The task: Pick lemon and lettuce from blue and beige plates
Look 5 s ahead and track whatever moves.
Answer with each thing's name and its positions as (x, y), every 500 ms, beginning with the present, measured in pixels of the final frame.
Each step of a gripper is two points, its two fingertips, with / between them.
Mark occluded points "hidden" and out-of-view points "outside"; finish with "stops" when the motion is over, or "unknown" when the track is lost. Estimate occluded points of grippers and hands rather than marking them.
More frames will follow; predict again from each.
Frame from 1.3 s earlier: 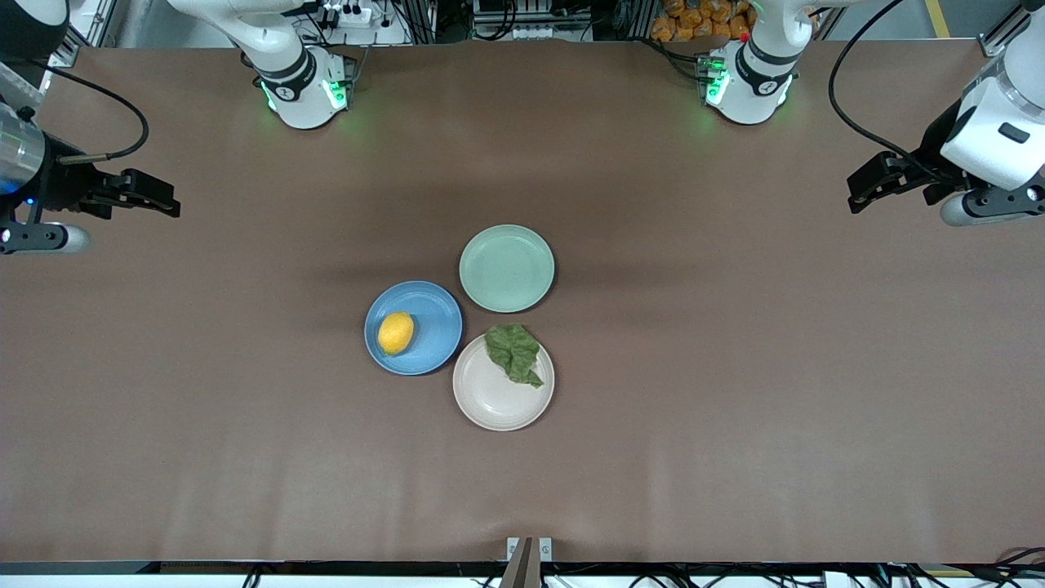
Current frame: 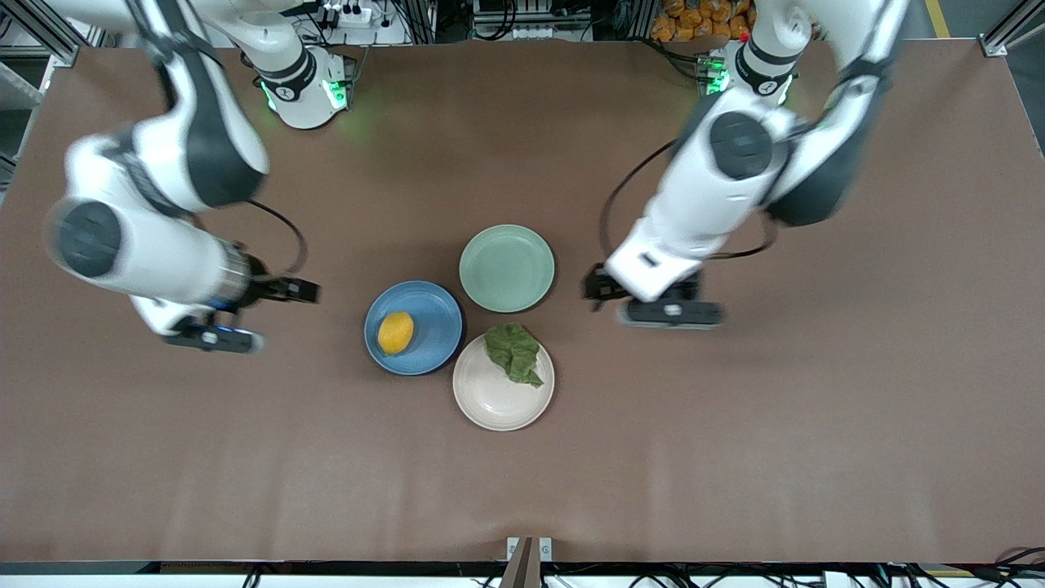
yellow lemon: (395, 333) (395, 333) (395, 333) (391, 335) (365, 336) (323, 335) (280, 333) stops
green lettuce leaf: (514, 353) (514, 353) (514, 354) (514, 358) (546, 367) (609, 378) (672, 390) (707, 380) (733, 364) stops
robot's left gripper: (598, 307)/(654, 309) (507, 335)/(555, 343) (491, 350)/(534, 362) (487, 348)/(528, 361) (499, 356)/(515, 361) (516, 358)/(517, 358) (646, 377)/(648, 377) (752, 376)/(767, 380) (750, 373)/(799, 385) (759, 304)/(822, 310) (784, 247)/(849, 249)
robot's right gripper: (257, 290)/(310, 295) (353, 317)/(397, 324) (370, 327)/(411, 334) (383, 325)/(411, 330) (332, 322)/(361, 326) (254, 329)/(284, 329) (258, 331)/(286, 330) (245, 329)/(287, 328) (182, 301)/(234, 300) (109, 229)/(174, 228) (112, 204)/(176, 203)

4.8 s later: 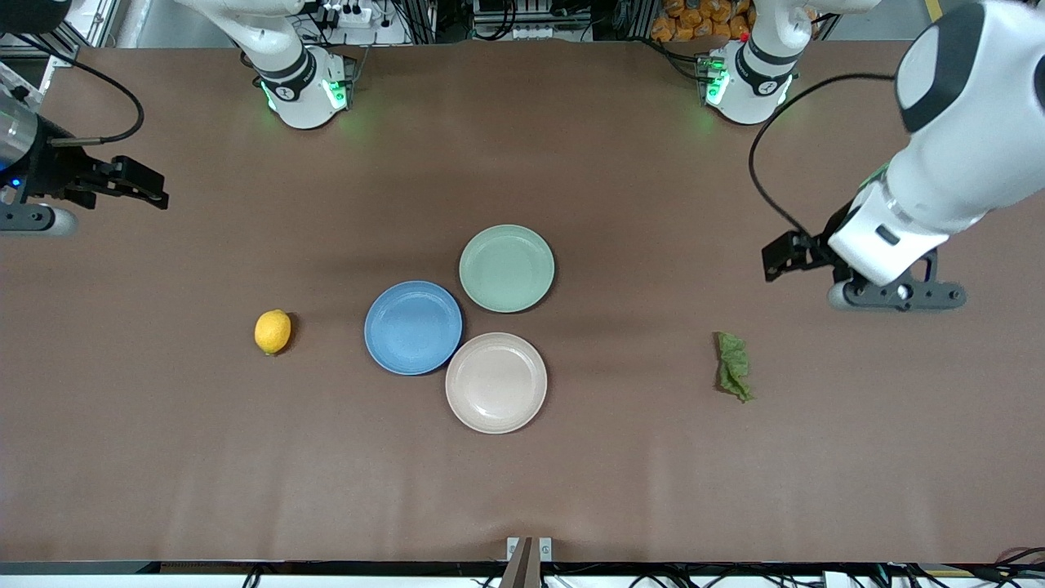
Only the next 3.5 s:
robot's left gripper: (770, 275)/(833, 277) (800, 231)/(866, 233) (823, 213)/(892, 216) (839, 213)/(913, 213) (846, 218)/(918, 217) (858, 229)/(930, 225) stops
robot's right gripper: (100, 203)/(166, 203) (116, 204)/(180, 204) (115, 204)/(178, 204) (112, 214)/(175, 214) (116, 215)/(179, 214) stops

